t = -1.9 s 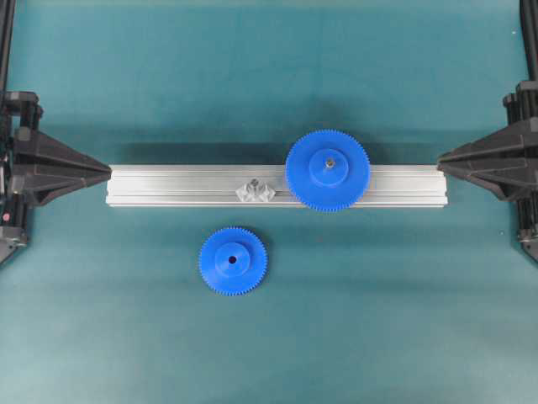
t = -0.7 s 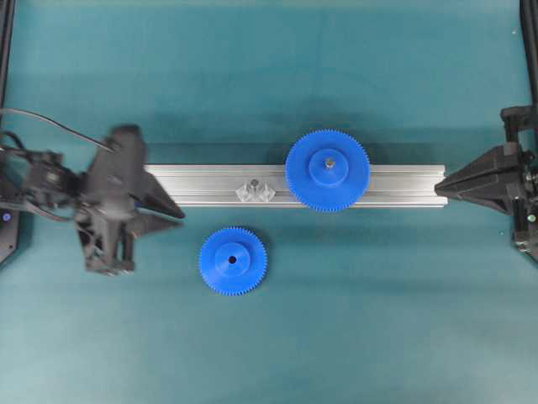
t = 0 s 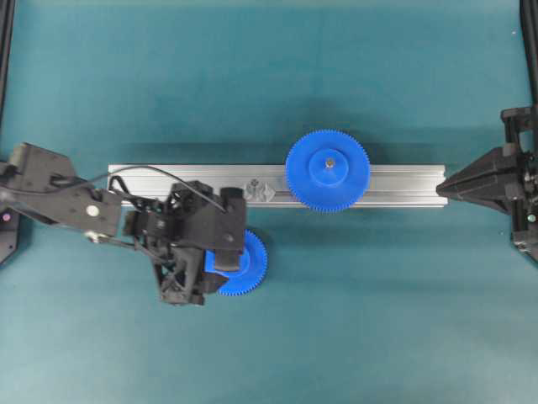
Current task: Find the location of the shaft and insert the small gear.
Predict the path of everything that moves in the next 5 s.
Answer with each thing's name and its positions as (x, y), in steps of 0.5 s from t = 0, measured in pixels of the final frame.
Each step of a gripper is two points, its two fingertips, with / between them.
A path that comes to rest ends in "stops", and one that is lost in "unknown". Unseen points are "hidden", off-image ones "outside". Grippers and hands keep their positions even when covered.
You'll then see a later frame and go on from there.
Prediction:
small blue gear: (233, 261) (233, 261) (233, 261) (232, 258) (249, 190) (251, 169) (246, 166) (251, 173) (255, 182) stops
left gripper: (235, 229)/(230, 279) (238, 233)/(233, 282) (239, 235)/(235, 282) (236, 240)/(231, 274) (248, 170)/(243, 204) (251, 147)/(247, 182) (249, 143)/(250, 180) (252, 152)/(252, 186) (254, 162)/(256, 194) stops

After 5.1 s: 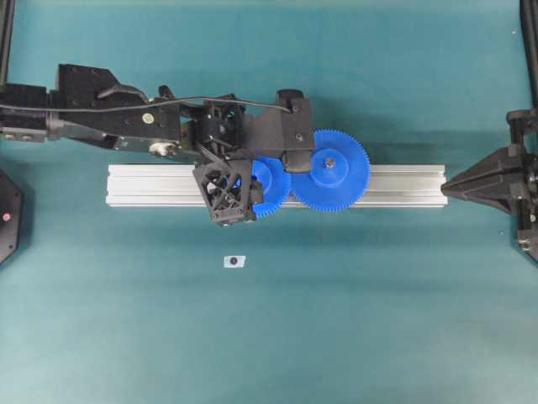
left gripper: (255, 162)/(258, 194) (258, 161)/(262, 193) (261, 161)/(263, 193) (260, 161)/(262, 193) (258, 162)/(258, 195) (263, 162)/(263, 195) (264, 164)/(264, 200) (237, 148)/(237, 197) (212, 156)/(211, 207) (207, 163)/(205, 212) (204, 163)/(203, 212)

